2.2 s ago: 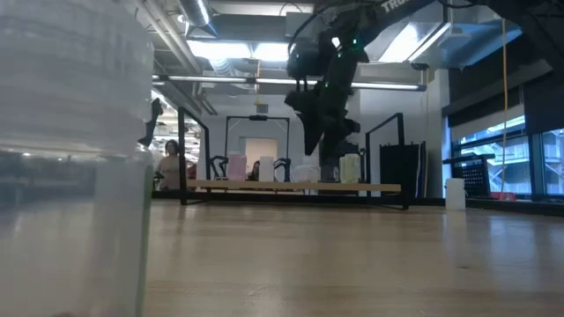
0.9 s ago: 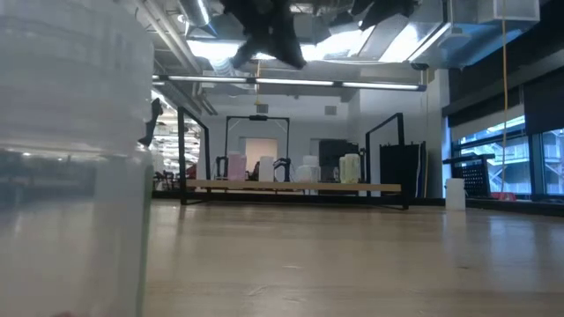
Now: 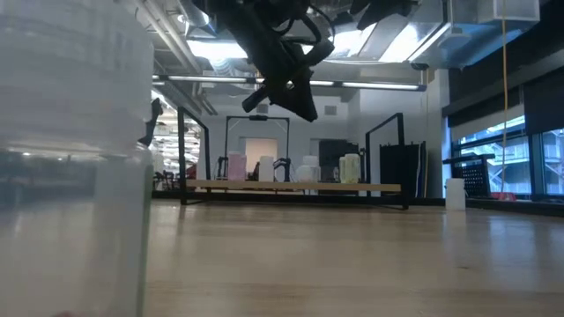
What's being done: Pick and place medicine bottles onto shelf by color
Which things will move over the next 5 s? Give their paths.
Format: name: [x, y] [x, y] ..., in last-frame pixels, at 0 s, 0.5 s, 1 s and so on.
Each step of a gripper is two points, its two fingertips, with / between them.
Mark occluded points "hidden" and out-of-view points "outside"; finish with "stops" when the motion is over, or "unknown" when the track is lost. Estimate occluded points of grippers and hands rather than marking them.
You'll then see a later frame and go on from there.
robot's left gripper: [313, 121]/[315, 120] [311, 122]/[313, 121] [298, 129]/[307, 125] [294, 150]/[316, 141] [293, 170]/[316, 163] [293, 168]/[316, 162] [296, 173]/[318, 167] [298, 177]/[320, 170] [299, 173]/[322, 165] stops

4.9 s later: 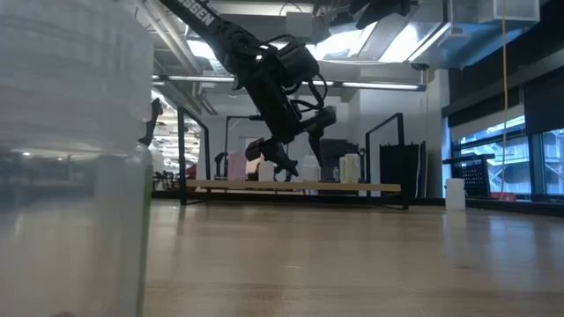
robot's left gripper: [298, 175]/[321, 165] [296, 173]/[318, 165] [291, 177]/[314, 169] [293, 175]/[315, 167] [292, 174]/[315, 167] [291, 174]/[313, 167] [291, 174]/[313, 167] [294, 173]/[315, 166] [296, 182]/[317, 175] stops

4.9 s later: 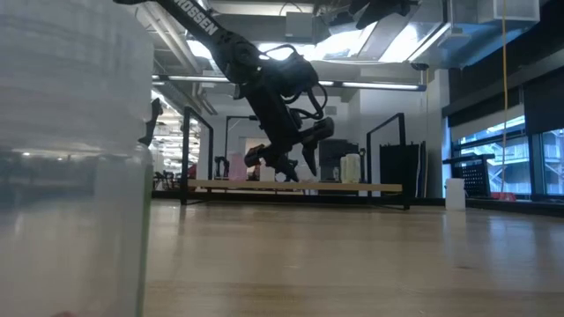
clear bottle with pink label: [306, 174] [308, 172] [311, 159] [292, 138] [273, 120] [276, 93] [285, 69] [292, 57] [298, 41] [302, 29] [302, 28]
robot's left gripper: [299, 181]/[315, 176] [302, 178]/[317, 173] [302, 164]/[318, 158] [287, 140]/[304, 135] [258, 129]/[272, 120] [261, 100]/[271, 86] [275, 79]/[283, 61] [280, 69]/[287, 49] [287, 51]/[292, 27] [289, 44]/[293, 19] [290, 43]/[294, 17]
robot's right gripper: [350, 14]/[357, 29] [350, 14]/[357, 29] [349, 13]/[356, 28] [347, 11]/[354, 27] [345, 10]/[352, 25] [344, 9]/[352, 25] [343, 9]/[350, 24] outside/[350, 8] [344, 16]/[328, 25] [325, 23]/[309, 31] [322, 26]/[306, 35]

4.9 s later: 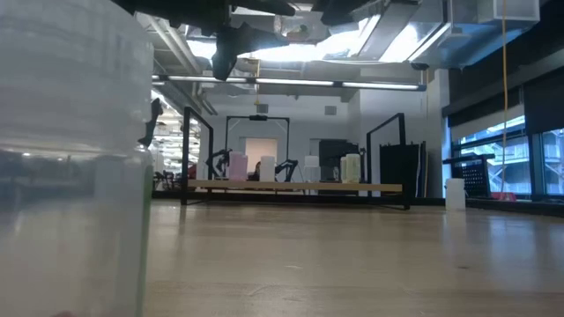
clear bottle with pink label: [302, 28] [302, 28] [302, 28] [302, 28] [302, 28] [303, 29] [308, 32] [322, 41] [337, 50] [337, 58] [333, 76]
robot's left gripper: [290, 43]/[294, 17] [290, 42]/[294, 16] [290, 43]/[294, 17] [289, 44]/[294, 18] [289, 45]/[294, 19] [289, 46]/[293, 20] [288, 51]/[293, 24] [273, 80]/[279, 55] [259, 49]/[264, 25] [236, 35]/[240, 13] [235, 36]/[239, 14]
robot's right gripper: [323, 23]/[307, 32] [317, 30]/[303, 38] [316, 31]/[303, 38] [315, 31]/[305, 37] [315, 31]/[305, 37] [315, 30]/[305, 36] [322, 34]/[313, 41] [328, 36]/[319, 45] [349, 52]/[346, 62] [346, 40]/[347, 51] [341, 71]/[344, 78]

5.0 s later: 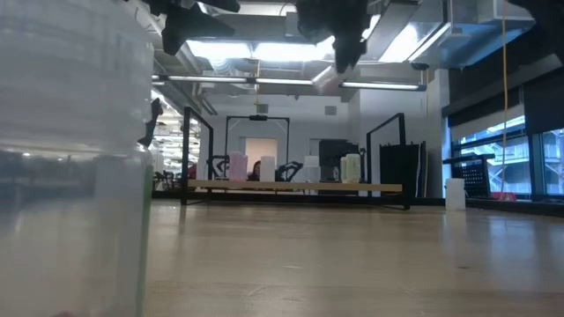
clear bottle with pink label: [333, 77] [328, 114] [358, 141] [413, 177] [423, 189] [425, 194] [438, 198] [499, 207] hidden hidden hidden
robot's left gripper: [235, 36]/[239, 14] [233, 41]/[237, 20] [232, 42]/[237, 22] [233, 39]/[236, 19] [230, 29]/[229, 6] stops
robot's right gripper: [339, 75]/[342, 82] [332, 112]/[336, 118] [376, 138]/[375, 144] [435, 170]/[428, 172] [439, 185]/[431, 186] [444, 187]/[435, 188] [447, 185]/[437, 188] [433, 175]/[422, 179] [415, 118]/[411, 127] [460, 101]/[453, 112] [551, 148]/[542, 152]

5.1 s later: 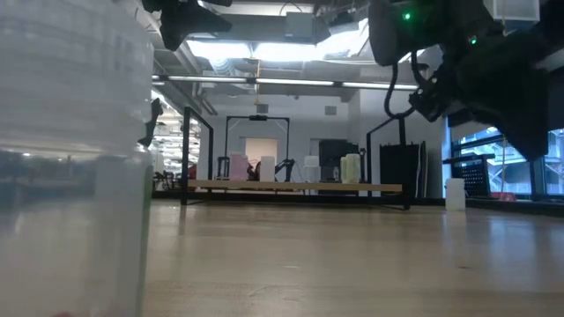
clear bottle with pink label: hidden hidden hidden hidden hidden hidden hidden [283, 137] [293, 163] [305, 184] [306, 190]
robot's right gripper: [547, 158]/[539, 163] outside outside outside outside outside [460, 176]/[458, 174] [288, 126]/[300, 130] [282, 140]/[292, 144] [294, 167]/[300, 168] [295, 174]/[300, 176]

